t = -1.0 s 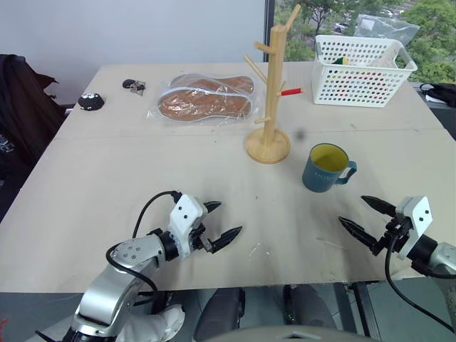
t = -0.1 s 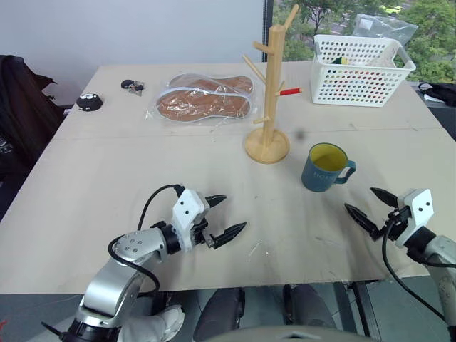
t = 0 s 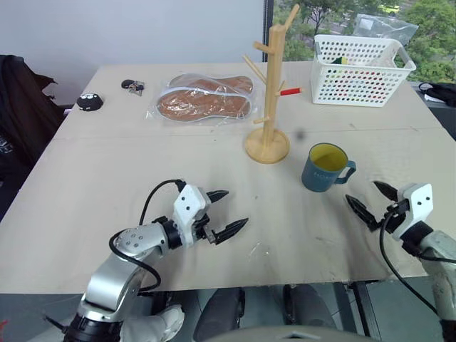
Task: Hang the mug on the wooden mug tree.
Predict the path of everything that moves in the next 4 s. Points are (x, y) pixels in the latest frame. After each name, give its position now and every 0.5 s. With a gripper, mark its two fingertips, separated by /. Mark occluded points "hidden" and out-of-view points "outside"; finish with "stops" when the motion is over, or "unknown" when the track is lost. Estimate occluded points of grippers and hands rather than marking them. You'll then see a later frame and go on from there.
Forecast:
teal mug with yellow interior: (326, 167) (326, 167) (329, 168) (333, 163) (321, 129) (306, 117) (295, 116) (286, 117) (283, 118)
left gripper: (229, 192)/(249, 218) (243, 185)/(260, 217) (250, 183)/(266, 218) (246, 178)/(264, 210) (233, 146)/(260, 170) (231, 134)/(262, 155) (228, 131)/(260, 152) (224, 130)/(257, 150) (226, 138)/(257, 159)
right gripper: (373, 181)/(346, 194) (368, 171)/(340, 182) (358, 166)/(341, 172) (353, 155)/(349, 159) (338, 106)/(336, 111) (312, 89)/(311, 94) (310, 74)/(307, 90) (320, 52)/(311, 87) (345, 38)/(328, 80)

